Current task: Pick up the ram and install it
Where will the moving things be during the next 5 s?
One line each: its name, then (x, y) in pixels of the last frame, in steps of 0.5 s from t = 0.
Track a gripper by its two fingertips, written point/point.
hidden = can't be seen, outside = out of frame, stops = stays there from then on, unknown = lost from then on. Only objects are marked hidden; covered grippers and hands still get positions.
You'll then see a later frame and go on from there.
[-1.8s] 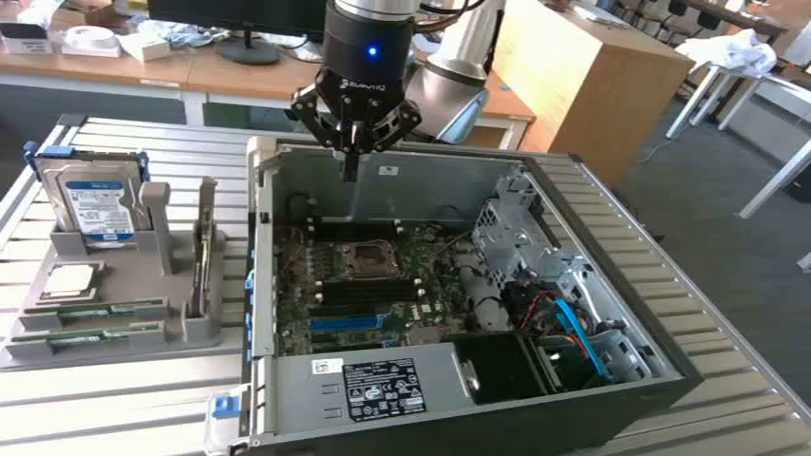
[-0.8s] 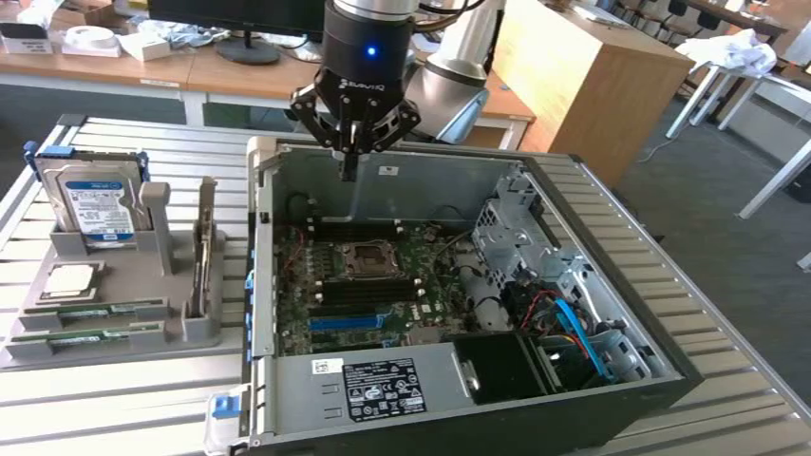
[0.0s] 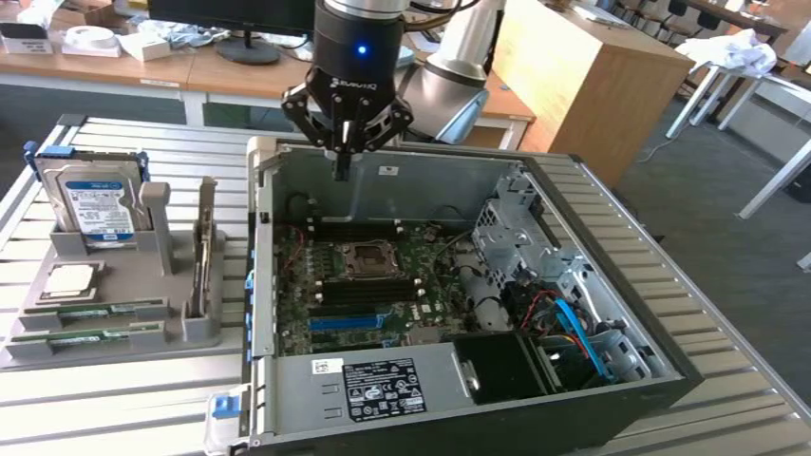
gripper: (340, 177)/(340, 177) (334, 176)/(333, 176) (325, 176)/(325, 176) (315, 176)/(314, 176) (304, 175)/(304, 175) (293, 175)/(293, 175) (280, 174)/(279, 174) (265, 173)/(265, 173) (251, 173)/(250, 173) (238, 172)/(237, 172) (225, 172)/(225, 172)

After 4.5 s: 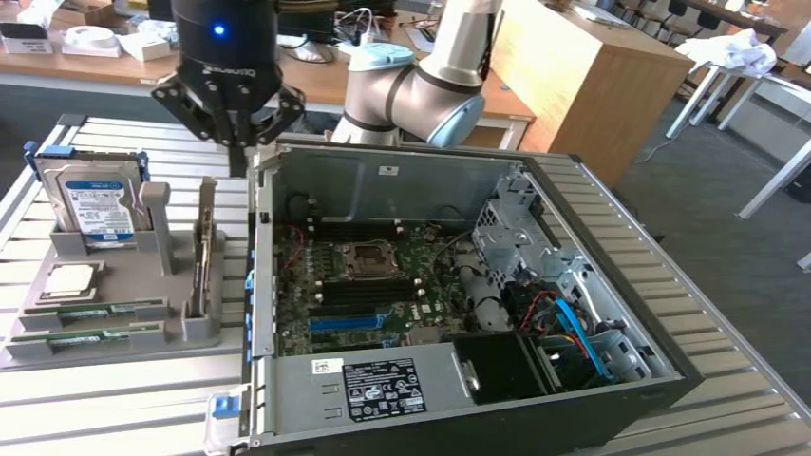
gripper: (238, 172)/(237, 172) (225, 172)/(225, 172) (214, 171)/(214, 171) (201, 171)/(201, 171) (187, 170)/(187, 170) (172, 170)/(172, 170) (156, 169)/(156, 169) (141, 169)/(140, 169) (125, 168)/(125, 168) (109, 168)/(109, 168) (93, 167)/(93, 167)

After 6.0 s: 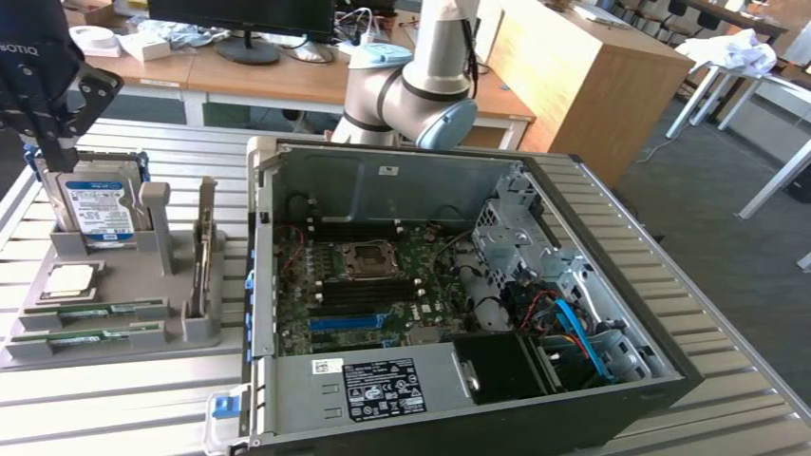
gripper: (65, 167)/(65, 167) (65, 167)/(65, 167) (65, 168)/(64, 168) (62, 172)/(62, 171) (60, 176)/(60, 176) (57, 181)/(57, 181) stops

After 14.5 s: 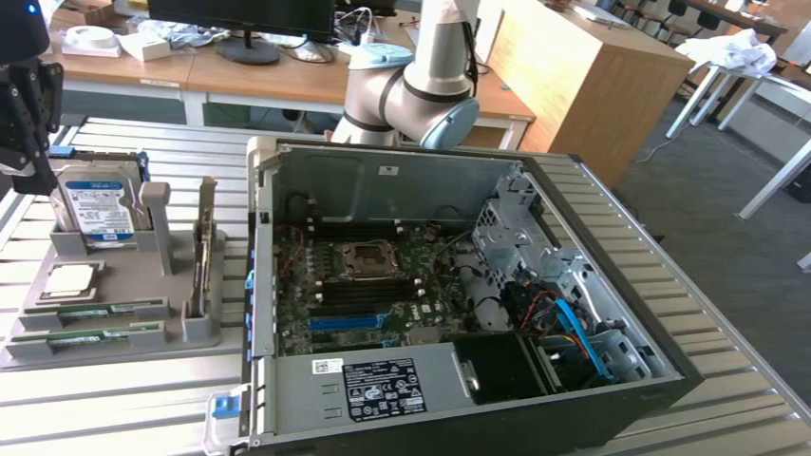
gripper: (39, 190)/(39, 190) (39, 190)/(39, 190) (39, 190)/(39, 190) (39, 190)/(39, 190) (43, 185)/(35, 196) (46, 181)/(31, 200) (47, 182)/(32, 201) (48, 186)/(34, 205) (50, 191)/(36, 210) (52, 196)/(38, 215) (54, 200)/(40, 219)

